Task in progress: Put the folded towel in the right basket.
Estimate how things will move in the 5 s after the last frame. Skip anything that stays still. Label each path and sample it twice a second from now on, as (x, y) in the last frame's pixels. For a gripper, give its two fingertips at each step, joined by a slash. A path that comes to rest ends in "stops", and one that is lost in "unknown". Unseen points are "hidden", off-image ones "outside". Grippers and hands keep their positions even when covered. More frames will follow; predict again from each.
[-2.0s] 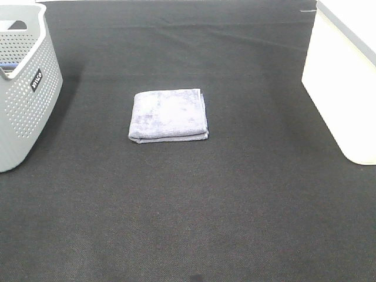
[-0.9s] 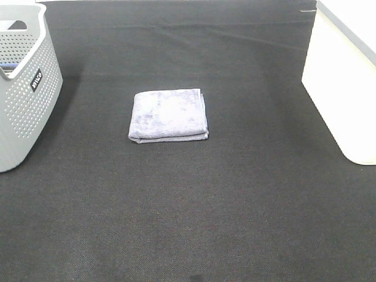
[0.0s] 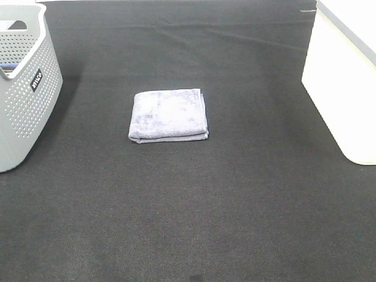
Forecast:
black robot gripper: outside outside outside outside outside outside outside (244, 42)/(278, 46) (220, 66)/(250, 72) (199, 93)/(226, 103) (194, 107)/(215, 115)

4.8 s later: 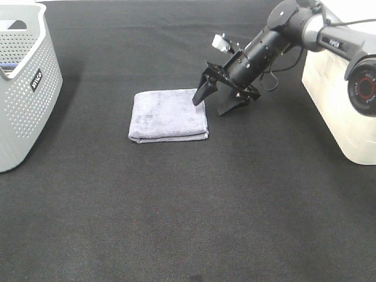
folded lavender towel: (169, 115) (169, 115) (172, 109) (194, 70) (219, 23) (292, 1) (356, 27) hidden hidden hidden hidden
black robot gripper: (194, 105)/(220, 115) (193, 111)/(208, 115) (192, 110)/(199, 108) (203, 57)/(208, 58) outside outside outside outside (357, 6)/(360, 7) outside outside

